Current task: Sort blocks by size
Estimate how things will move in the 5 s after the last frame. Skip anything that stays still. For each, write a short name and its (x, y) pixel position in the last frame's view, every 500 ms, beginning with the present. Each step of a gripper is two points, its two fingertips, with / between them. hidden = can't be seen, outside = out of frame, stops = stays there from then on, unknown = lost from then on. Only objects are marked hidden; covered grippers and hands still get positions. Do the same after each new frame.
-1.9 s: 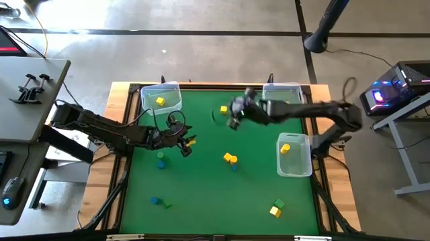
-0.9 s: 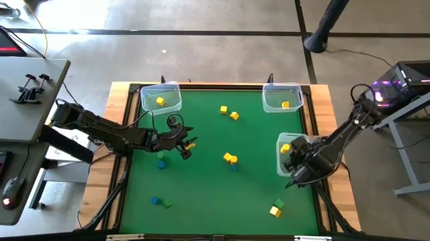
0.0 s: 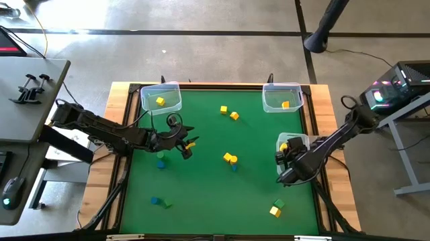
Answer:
robot's right gripper: (289, 148)/(294, 147) (289, 151)/(295, 149) (288, 149)/(295, 147) (285, 144)/(294, 141) (265, 143)/(273, 136) (255, 140)/(262, 132) (224, 151)/(228, 142) (219, 150)/(222, 141) (222, 158)/(226, 149) (226, 161)/(229, 153) (220, 160)/(221, 155)

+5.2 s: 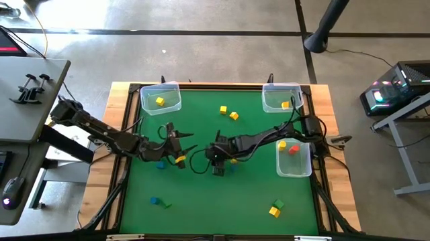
yellow cube: hidden (215, 136) (223, 137) (224, 137) (216, 134) (206, 130) hidden hidden hidden hidden (169, 100)
robot's left gripper: (194, 135)/(197, 144) (189, 137)/(192, 146) (213, 142)/(213, 149) (227, 134)/(228, 141) (227, 139)/(228, 142) (214, 132)/(215, 135) (178, 100)/(181, 104) (167, 95)/(171, 98) (166, 92)/(172, 97) (174, 93)/(180, 99) (188, 122)/(190, 131)
robot's right gripper: (210, 160)/(211, 154) (213, 140)/(214, 135) (220, 141)/(220, 136) (220, 142)/(220, 137) (220, 143)/(220, 138) (222, 138)/(221, 130) (222, 144)/(221, 135) (222, 146)/(221, 137) (222, 146)/(221, 137) (221, 146)/(221, 137) (224, 159)/(221, 149)

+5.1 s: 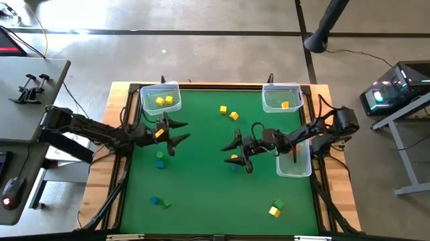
robot's right gripper: (224, 161)/(221, 152) (232, 149)/(233, 139) (238, 152)/(241, 143) (239, 151)/(242, 142) (245, 165)/(247, 156) (241, 151)/(245, 143) (237, 156)/(240, 147) (243, 165)/(246, 157) (237, 176)/(240, 167) (231, 174)/(235, 167) (230, 168)/(235, 162)

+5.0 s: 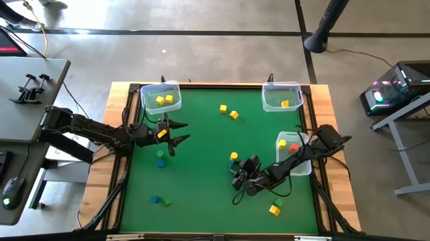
small blue block: (232, 165) (231, 164) (231, 162) (216, 154) (197, 147) (184, 144) (187, 146) (197, 152) (206, 157) (212, 160) (213, 158)
robot's left gripper: (189, 126)/(191, 135) (189, 126)/(191, 135) (189, 126)/(191, 136) (189, 126)/(191, 136) (189, 127)/(191, 136) (184, 133)/(186, 142) (183, 141)/(186, 148) (188, 145)/(189, 146) (210, 155)/(210, 155) stops
robot's right gripper: (230, 168)/(235, 162) (230, 169)/(235, 162) (228, 167)/(234, 158) (228, 163)/(234, 157) (230, 162)/(232, 159) (229, 161)/(231, 158) (230, 164)/(232, 160) (231, 163)/(232, 160) (222, 162)/(222, 157) (216, 164)/(217, 152) (213, 165)/(213, 154)

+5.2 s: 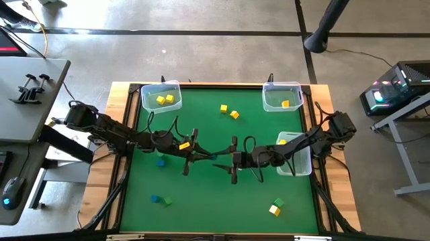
small blue block: (213, 157) (213, 156) (217, 153) (231, 144) hidden hidden hidden hidden hidden (271, 104) (271, 104)
robot's left gripper: (213, 155)/(213, 156) (213, 154)/(213, 154) (212, 149)/(212, 153) (200, 136)/(201, 143) (203, 138)/(204, 145) (204, 138)/(205, 145) (204, 138)/(205, 145) (204, 138)/(205, 145) (205, 142)/(205, 149) (205, 147)/(206, 154) (207, 148)/(208, 155)
robot's right gripper: (213, 165)/(213, 155) (212, 160)/(212, 155) (214, 157)/(215, 153) (237, 132)/(239, 129) (272, 100)/(275, 98) (273, 100)/(276, 99) (272, 104)/(277, 102) (277, 97)/(284, 94) (259, 111)/(264, 106) (244, 152)/(245, 145) (239, 173)/(238, 164)

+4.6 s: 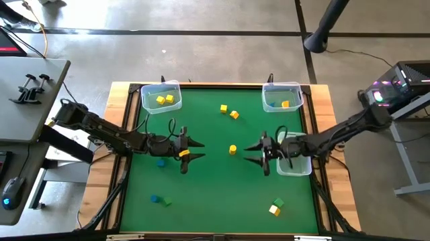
green cube: (279, 204) (279, 204) (279, 204) hidden hidden hidden hidden hidden hidden hidden (228, 172)
robot's left gripper: (205, 147)/(206, 154) (208, 148)/(209, 156) (210, 150)/(211, 157) (210, 153)/(210, 160) (211, 152)/(211, 159) (211, 153)/(211, 160) (211, 153)/(211, 160) (211, 153)/(211, 160) (211, 153)/(211, 160) (212, 154)/(211, 161) (214, 163)/(212, 170)
robot's right gripper: (244, 158)/(244, 150) (240, 179)/(237, 171) (240, 182)/(240, 174) (272, 199)/(278, 194) (276, 203)/(283, 199) (277, 205)/(283, 200) (277, 203)/(281, 199) (257, 190)/(260, 185) (233, 184)/(235, 179) (228, 173)/(229, 166) (225, 179)/(224, 172)

